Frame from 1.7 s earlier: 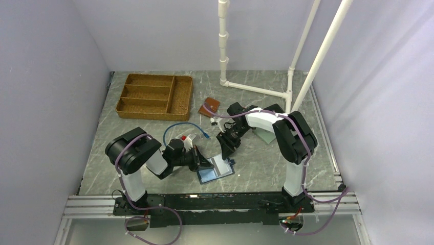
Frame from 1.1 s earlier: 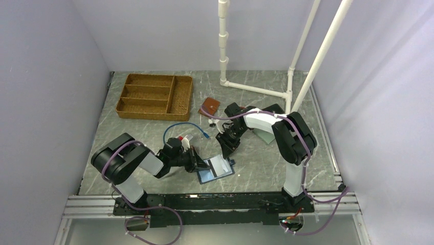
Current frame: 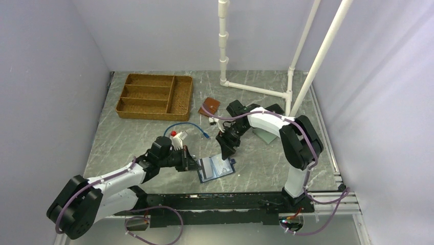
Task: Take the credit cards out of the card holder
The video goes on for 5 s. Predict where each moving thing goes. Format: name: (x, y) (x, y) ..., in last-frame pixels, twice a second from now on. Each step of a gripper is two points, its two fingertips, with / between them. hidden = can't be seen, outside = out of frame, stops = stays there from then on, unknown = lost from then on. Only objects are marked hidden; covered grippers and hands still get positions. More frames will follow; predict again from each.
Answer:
silver credit card: (206, 168) (214, 164) (217, 165) (221, 154) hidden hidden hidden (185, 125) (173, 106) (175, 95) (180, 95)
robot's left gripper: (201, 167)/(201, 167) (208, 163)/(208, 163) (212, 164)/(212, 164) (198, 156)/(206, 152) (205, 146)/(209, 131) (214, 146)/(217, 133) (215, 139)/(215, 139) (184, 121)/(184, 121) (172, 99)/(172, 99) (176, 93)/(176, 93) (180, 90)/(182, 89)
robot's right gripper: (223, 159)/(225, 152) (220, 160)/(220, 151) (219, 162)/(218, 160) (222, 153)/(222, 153) (224, 145)/(224, 144) (220, 141)/(220, 141) (218, 155)/(218, 142) (226, 163)/(224, 144) stops

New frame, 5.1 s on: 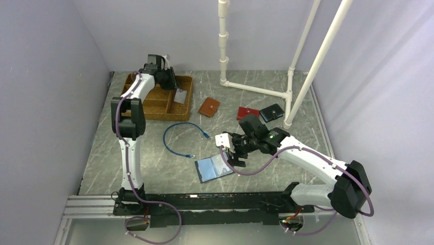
robot's left gripper: (176, 88)/(180, 87) (154, 88)/(168, 83) (184, 133)/(195, 129) (198, 158)/(210, 157) (205, 156)/(218, 156) (205, 159)/(217, 158) (206, 159)/(217, 156) (208, 159)/(218, 156) (210, 164)/(217, 161) stops
robot's right gripper: (228, 165)/(225, 147) (227, 162)/(225, 144) (233, 164)/(229, 147) (236, 163)/(233, 146) (237, 164)/(233, 147) (236, 165)/(233, 148) (232, 162)/(231, 148) (226, 155)/(228, 148) (224, 155)/(226, 152) stops

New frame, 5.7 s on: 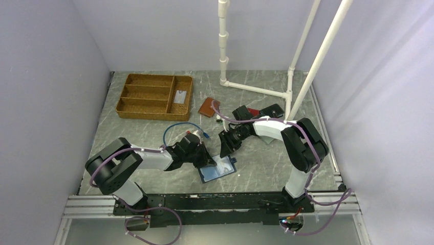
silver credit card: (223, 164) (223, 164) (223, 164) (223, 164) (223, 165) (222, 166) (222, 166) (221, 166) (220, 167) (217, 170) (215, 170)
robot's left gripper: (216, 164)/(216, 164) (216, 164)/(216, 164) (216, 164)/(216, 164) (216, 164)/(216, 164) (215, 164)/(215, 164) (214, 164)/(214, 164) (214, 164)/(214, 164) (214, 164)/(214, 164) (213, 165)/(213, 165) (210, 165)/(216, 162) (207, 168)/(216, 165)

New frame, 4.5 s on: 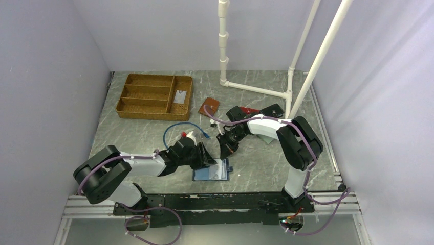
blue card holder: (211, 170) (210, 170) (210, 171) (210, 171) (206, 172) (203, 173) (203, 173) (205, 173) (205, 171) (210, 162) (213, 158)
silver credit card: (216, 170) (215, 170) (216, 171) (217, 171) (214, 172) (211, 172) (210, 173) (211, 172) (211, 169) (211, 160) (212, 157)
robot's left gripper: (210, 165)/(216, 162) (207, 168)/(216, 165) (208, 167)/(219, 165) (207, 168)/(216, 167) (209, 167)/(211, 167) (201, 167)/(203, 167) (196, 168)/(197, 168) (194, 174)/(197, 173) (199, 171)/(199, 171) (206, 161)/(206, 161) (210, 158)/(210, 158)
robot's right gripper: (221, 159)/(221, 159) (218, 157)/(218, 157) (216, 157)/(216, 157) (214, 157)/(214, 157) (213, 158)/(214, 157) (214, 160)/(216, 159) (210, 167)/(211, 166) (211, 169)/(212, 168) (213, 166)/(213, 164) (214, 160)/(215, 158) (214, 159)/(215, 156)

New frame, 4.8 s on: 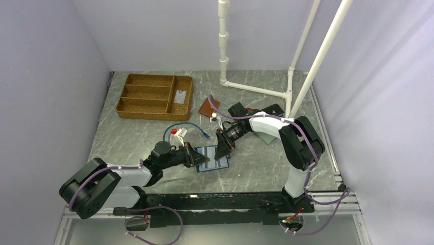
robot's left gripper: (209, 159)/(209, 159) (211, 157)/(211, 157) (209, 157)/(210, 157) (206, 157)/(206, 157) (205, 158)/(205, 158) (205, 161)/(205, 161) (205, 163)/(205, 163) (203, 167)/(203, 167) (204, 166)/(204, 165) (207, 164)/(208, 163) (209, 163)/(209, 163)

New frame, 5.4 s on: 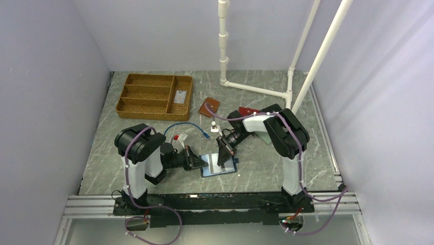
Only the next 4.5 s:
silver credit card: (216, 163) (218, 161) (221, 157) (223, 150) (219, 151) hidden hidden hidden (201, 147) (189, 135)
robot's left gripper: (208, 164)/(208, 164) (207, 165)/(207, 165) (205, 165)/(205, 165) (198, 156)/(202, 155) (190, 154)/(197, 148) (203, 153)/(207, 140) (207, 150)/(209, 142) (208, 147)/(208, 147) (199, 145)/(199, 145) (184, 131)/(184, 131)
robot's right gripper: (218, 164)/(218, 164) (219, 164)/(219, 164) (223, 160)/(223, 160) (226, 151)/(226, 151) (222, 150)/(222, 150) (223, 149)/(223, 148) (217, 149)/(217, 149) (217, 150)/(217, 149) (221, 162)/(219, 148) (225, 164)/(222, 150)

